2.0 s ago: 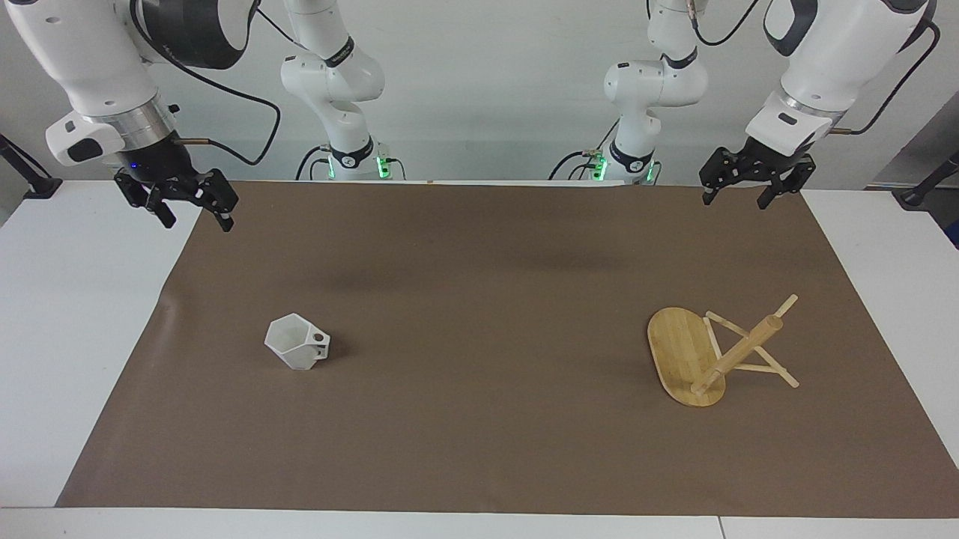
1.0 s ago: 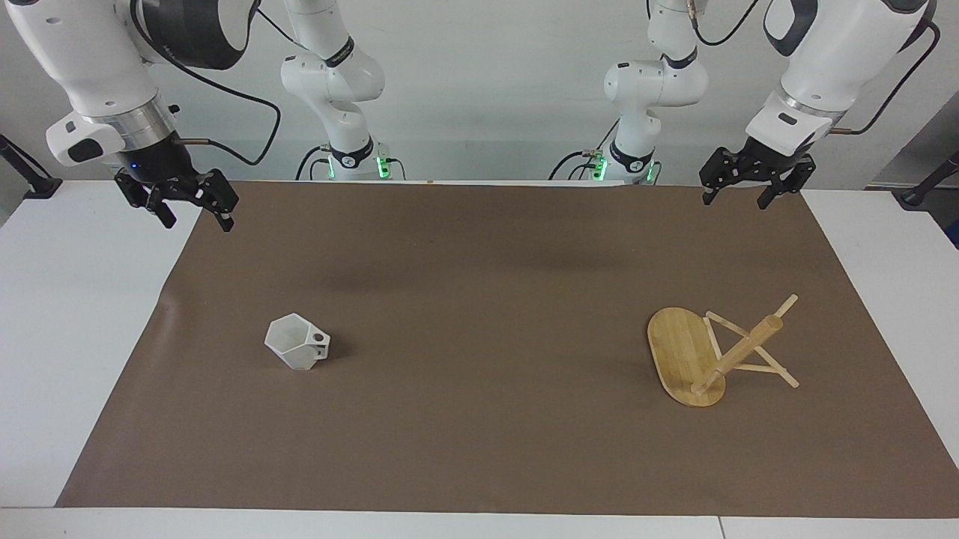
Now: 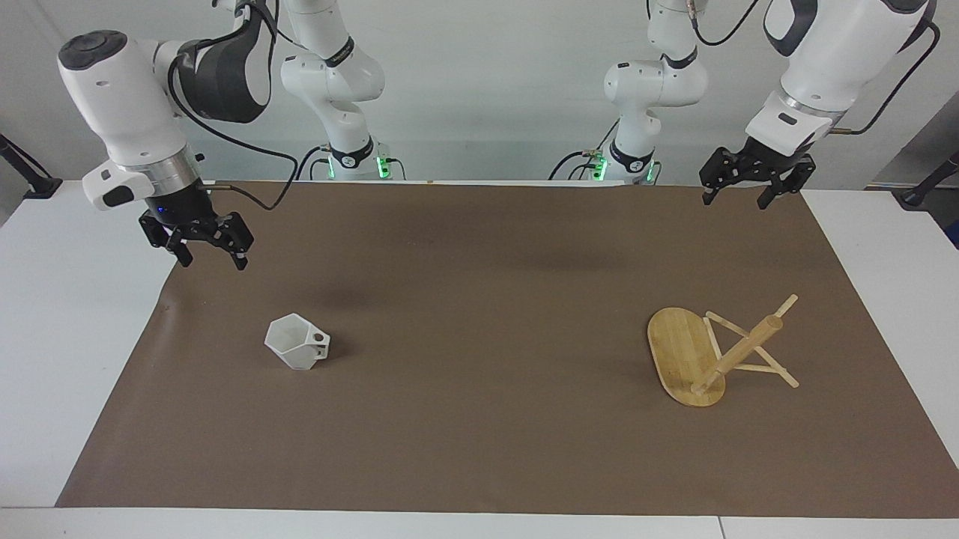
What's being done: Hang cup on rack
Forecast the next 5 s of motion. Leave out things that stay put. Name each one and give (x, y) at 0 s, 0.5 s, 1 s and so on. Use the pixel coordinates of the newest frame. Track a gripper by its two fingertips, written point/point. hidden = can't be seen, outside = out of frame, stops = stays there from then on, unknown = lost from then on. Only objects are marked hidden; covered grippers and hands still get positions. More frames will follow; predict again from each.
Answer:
white hexagonal cup: (297, 341) (297, 341) (297, 341) (297, 341) (297, 341) (297, 341) (297, 341) (294, 340) (292, 335) (303, 306) (348, 256)
robot's right gripper: (189, 263)/(241, 265) (201, 291)/(251, 293) (216, 318)/(265, 319) (232, 339)/(279, 340) (243, 342)/(288, 342) (252, 343)/(287, 343) (263, 345)/(277, 345) (269, 346)/(271, 346) (267, 344)/(270, 344) (269, 313)/(272, 313) (312, 263)/(314, 262)

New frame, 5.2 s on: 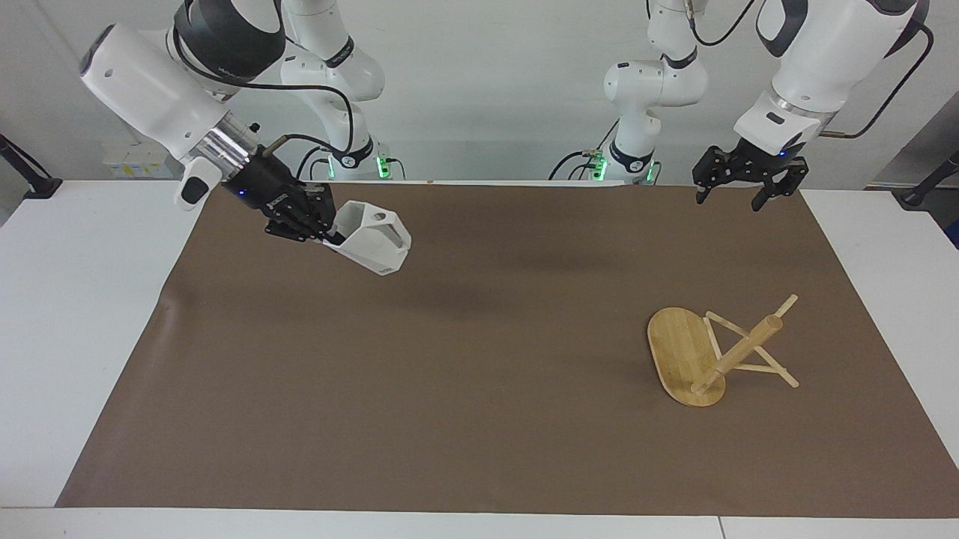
white hexagonal cup: (370, 237) (447, 204) (503, 199) (558, 208) (575, 204) (578, 207) (577, 207) stops
robot's left gripper: (701, 201)/(753, 207) (689, 201)/(740, 221) (671, 196)/(712, 230) (656, 185)/(686, 225) (627, 180)/(653, 221) (600, 183)/(629, 222) (576, 192)/(608, 229) (570, 200)/(599, 237) (571, 204)/(599, 239) stops
robot's right gripper: (338, 248)/(340, 247) (418, 220)/(420, 219) (477, 218)/(479, 216) (529, 225)/(531, 224) (547, 220)/(548, 218) stops

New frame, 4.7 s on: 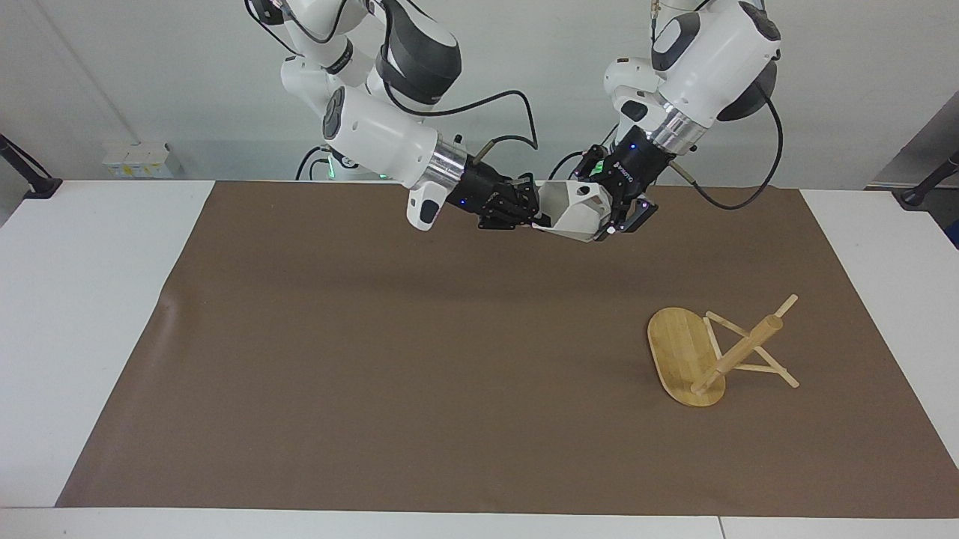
white hexagonal cup: (572, 210) (571, 213) (572, 214) (577, 225) (597, 241) (622, 261) (650, 288) (663, 306) (677, 317) (683, 325) (701, 333)
robot's left gripper: (572, 208)/(596, 239) (571, 209)/(595, 239) (572, 210)/(597, 239) (574, 215)/(602, 243) (581, 220)/(612, 246) (607, 242)/(642, 261) (630, 270)/(666, 284) (634, 287)/(670, 299) (646, 301)/(682, 308) (648, 307)/(684, 313) (663, 317)/(699, 320)
robot's right gripper: (546, 226)/(548, 224) (545, 226)/(554, 219) (528, 231)/(563, 205) (513, 239)/(552, 209) (440, 254)/(489, 229) (324, 259)/(375, 248) (229, 251)/(285, 252) (211, 244)/(267, 249) (201, 241)/(256, 247) (215, 238)/(268, 243) (222, 234)/(274, 238)

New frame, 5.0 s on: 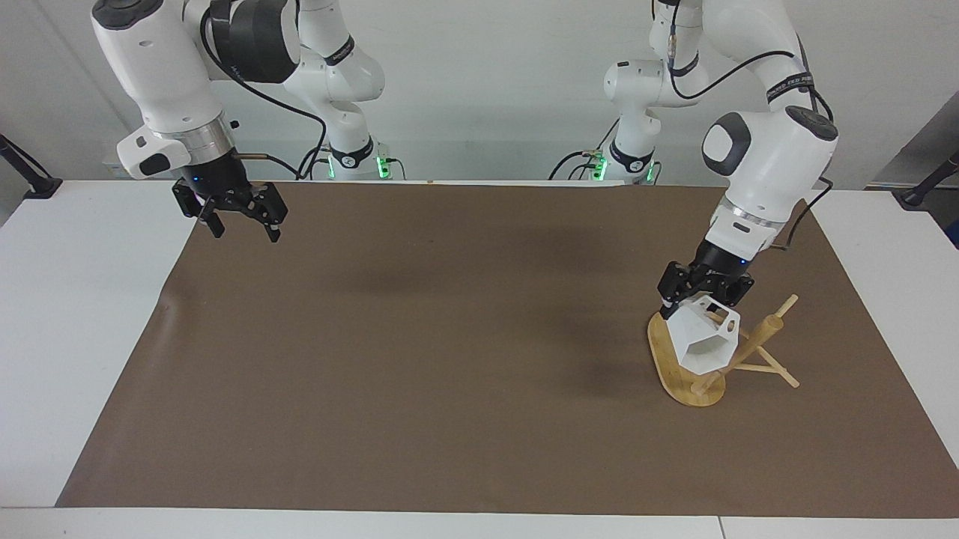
white hexagonal cup: (703, 334) (709, 340) (712, 340) (715, 349) stops
robot's left gripper: (665, 317)/(700, 321) (671, 324)/(703, 324) (674, 323)/(706, 321) (689, 315)/(733, 313) (731, 266)/(781, 272) (763, 223)/(820, 232) (763, 221)/(818, 225) (752, 212)/(806, 217) (748, 212)/(802, 217) (749, 213)/(803, 217) (760, 208)/(814, 213)

